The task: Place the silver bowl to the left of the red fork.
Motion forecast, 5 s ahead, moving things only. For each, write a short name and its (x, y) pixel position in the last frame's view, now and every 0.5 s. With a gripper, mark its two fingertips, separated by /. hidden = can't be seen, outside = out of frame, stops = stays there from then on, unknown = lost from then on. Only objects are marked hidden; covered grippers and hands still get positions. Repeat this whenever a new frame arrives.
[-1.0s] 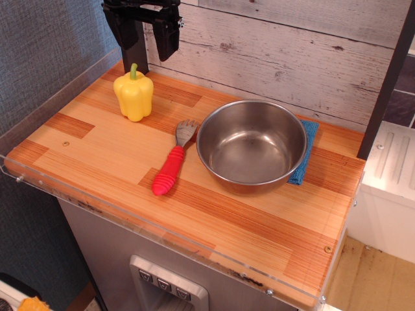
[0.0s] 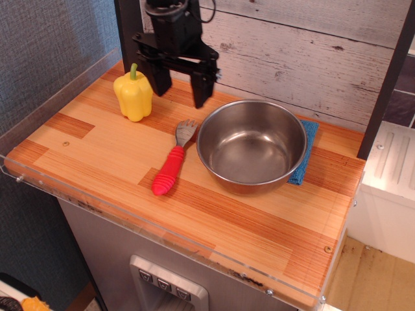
silver bowl: (252, 147) (252, 147) (255, 145) (262, 140) (270, 135) (221, 123) (136, 106) (108, 116) (91, 129) (88, 139) (87, 142)
black robot gripper: (161, 95)/(200, 107) (179, 110)/(216, 125) (194, 118)/(226, 133) (204, 115)/(227, 126) (214, 111)/(227, 118) (168, 102)/(176, 107) (83, 89)/(91, 94) (58, 100)/(67, 104) (44, 113)/(53, 119) (39, 120)/(49, 124) (30, 104)/(58, 111)

